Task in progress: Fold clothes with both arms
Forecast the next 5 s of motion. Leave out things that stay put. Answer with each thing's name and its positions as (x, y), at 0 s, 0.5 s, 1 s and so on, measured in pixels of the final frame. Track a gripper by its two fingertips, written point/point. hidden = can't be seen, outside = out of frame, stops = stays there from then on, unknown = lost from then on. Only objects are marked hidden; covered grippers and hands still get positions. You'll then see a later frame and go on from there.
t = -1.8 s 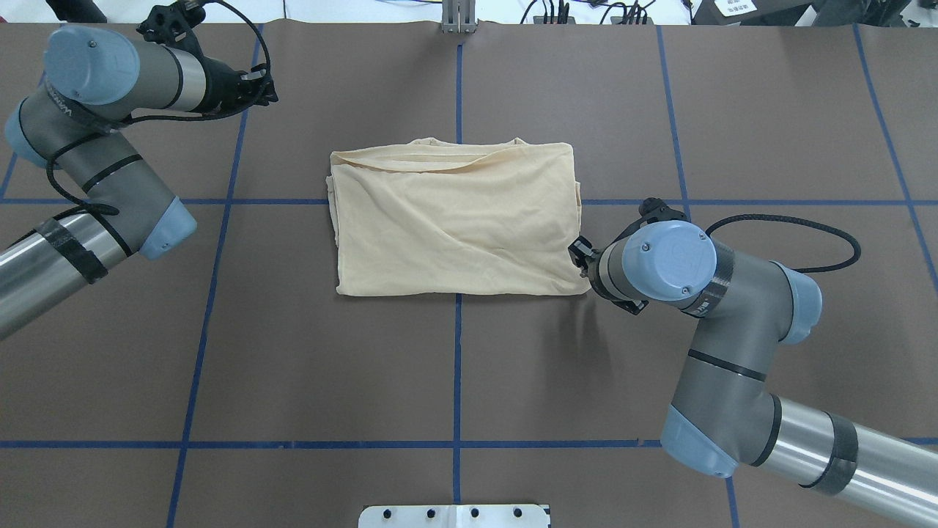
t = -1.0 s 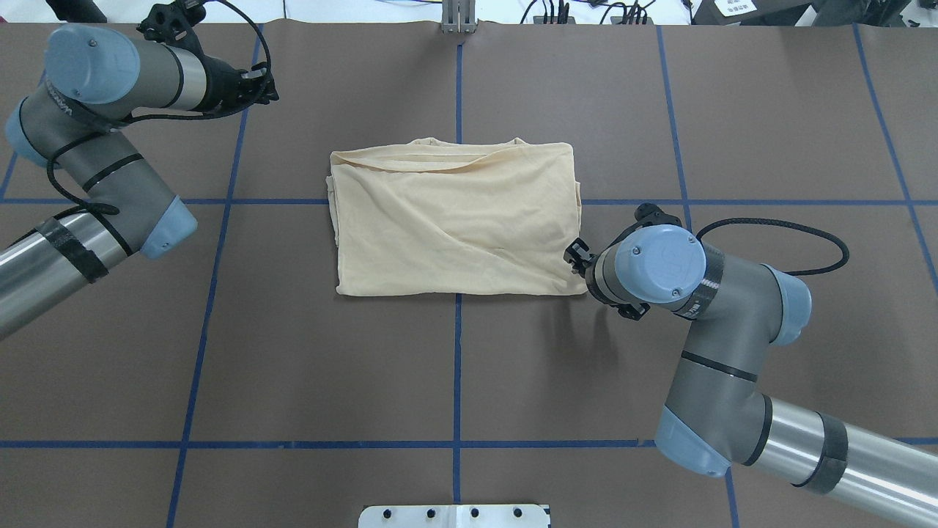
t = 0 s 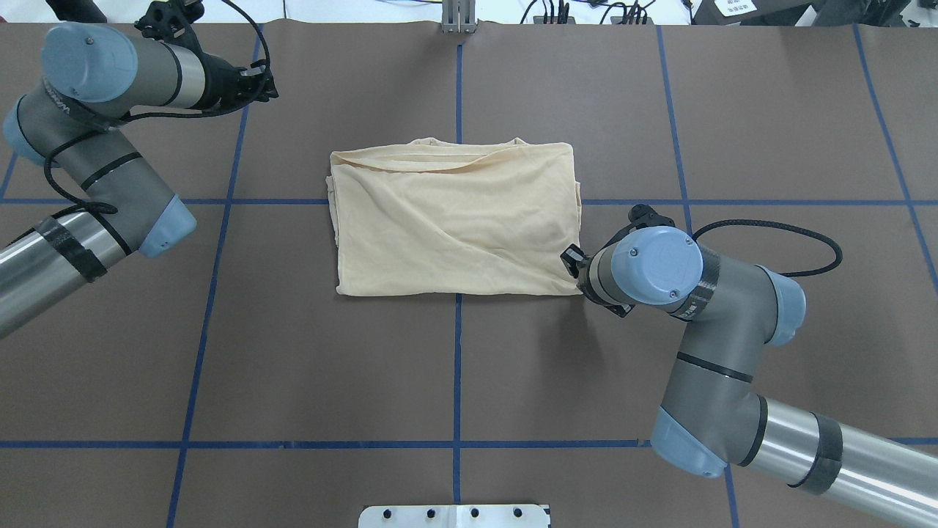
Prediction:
cream shirt: (456, 220) (456, 220) (456, 220) (456, 220) (456, 220) (456, 220) (456, 220) (456, 220) (463, 223) (504, 292) (533, 342)
robot's left gripper: (270, 97)/(278, 93) (269, 96)/(277, 92) (267, 98)/(275, 94) (267, 98)/(275, 94) (270, 95)/(278, 91) (271, 93)/(278, 89) (270, 93)/(278, 89) (268, 95)/(276, 91) (268, 95)/(276, 91) (280, 107)/(288, 102) (308, 196)/(320, 186)
robot's right gripper: (580, 282)/(587, 288) (582, 281)/(582, 281) (581, 285)/(581, 285) (573, 263)/(585, 275) (577, 255)/(601, 282) (572, 272)/(596, 298) (571, 281)/(591, 301) (581, 289)/(582, 289) (597, 291)/(597, 291) (613, 394)/(613, 394) (603, 523)/outside

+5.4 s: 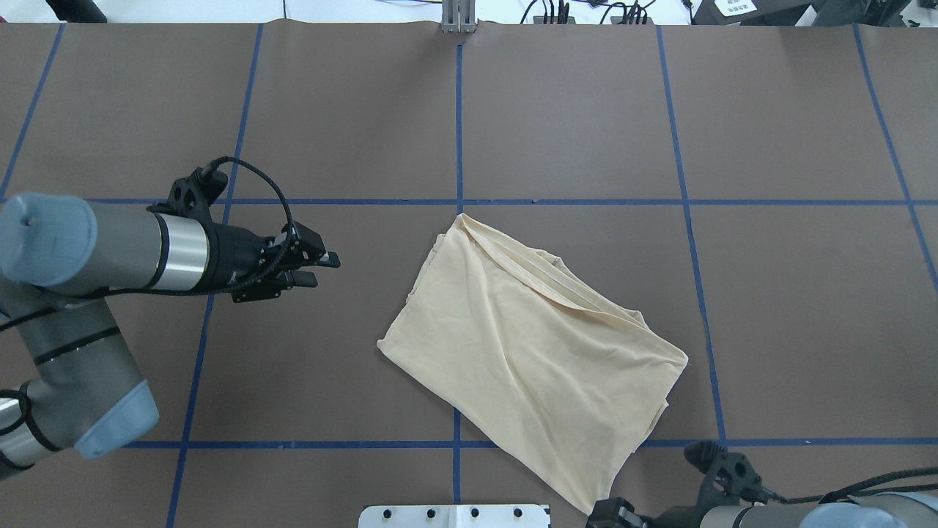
cream shirt: (536, 355) (536, 356) (536, 356) (536, 356) (536, 356) (536, 356) (536, 356) (536, 356) (478, 335) (424, 297) (419, 290)
robot's left gripper: (318, 277)/(339, 259) (363, 343)/(389, 326) (371, 345)/(395, 330) (376, 343)/(399, 329) (373, 344)/(394, 331) (373, 344)/(392, 333) (384, 339)/(384, 339) (382, 335)/(382, 335) (329, 269)/(329, 269) (323, 171)/(323, 171) (316, 147)/(336, 139)
robot's right gripper: (592, 525)/outside (606, 369)/(650, 413) (631, 289)/(673, 329) (633, 285)/(675, 324) (628, 283)/(669, 322) (628, 282)/(670, 321) (629, 281)/(670, 320) (630, 280)/(671, 319) (633, 275)/(674, 315) (609, 262)/(650, 303) (529, 270)/(573, 311)

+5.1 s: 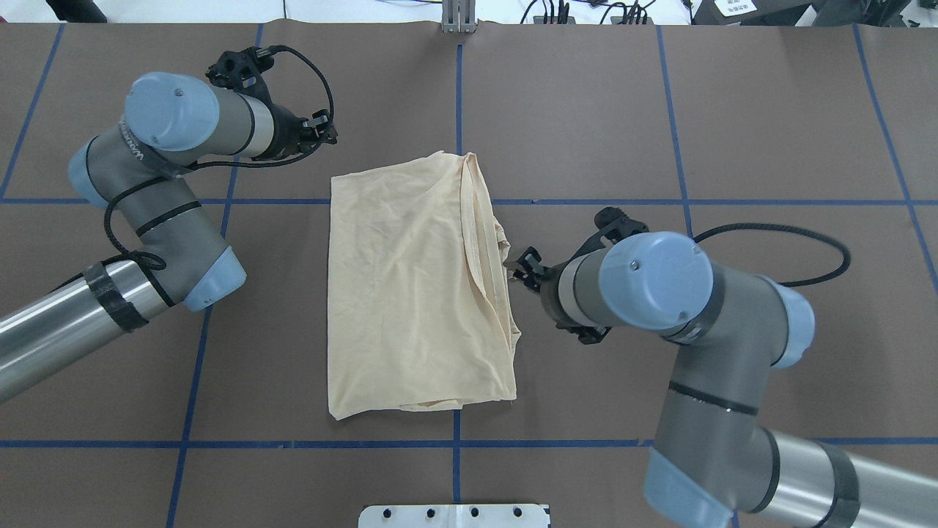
robot's left gripper: (312, 149)/(334, 140) (295, 157)/(317, 148) (294, 156)/(317, 146) (293, 156)/(318, 145) (293, 156)/(318, 145) (295, 155)/(320, 144) (308, 208)/(332, 192) (318, 315)/(338, 292) (335, 397)/(353, 373) (340, 440)/(360, 416) (343, 446)/(360, 425)
robot's right gripper: (515, 281)/(558, 323) (471, 344)/(501, 396) (463, 351)/(489, 403) (466, 360)/(492, 410) (474, 376)/(483, 394) (479, 378)/(480, 380) (484, 383)/(485, 386) (489, 398)/(491, 401) stops

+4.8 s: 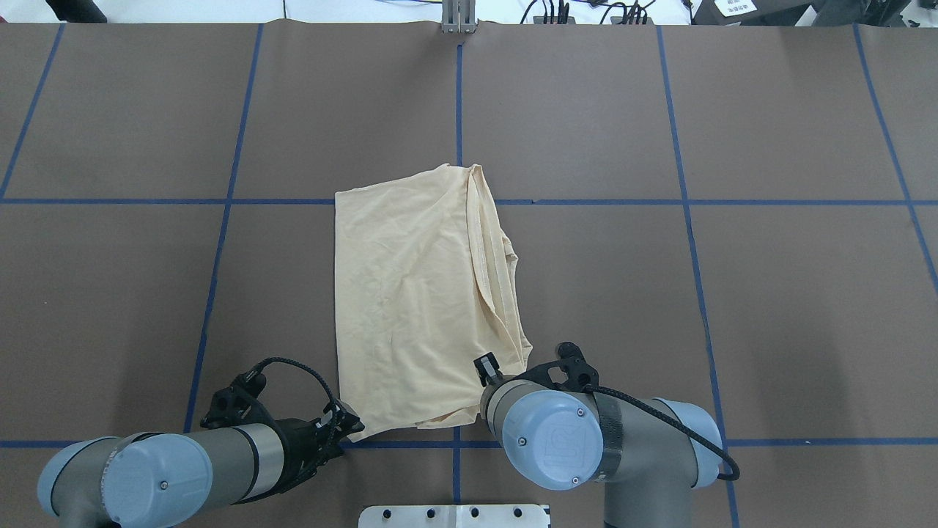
cream shirt: (427, 305) (427, 305) (426, 305) (425, 299) (421, 263) (423, 247) (422, 232) stops
robot's left gripper: (341, 447)/(361, 424) (346, 439)/(359, 425) (358, 430)/(358, 430) (363, 420)/(364, 420) (344, 313)/(344, 313) (332, 221)/(333, 221) (315, 174)/(324, 165) (288, 157)/(314, 132) (221, 142)/(263, 124) (53, 117)/(103, 124) outside
robot's right gripper: (492, 391)/(493, 394) (491, 390)/(493, 393) (492, 390)/(493, 393) (489, 363)/(491, 366) (483, 274)/(485, 277) (469, 221)/(471, 223) (463, 145)/(469, 152) (471, 83)/(507, 116) (595, 54)/(640, 84) (798, 29)/(850, 53) outside

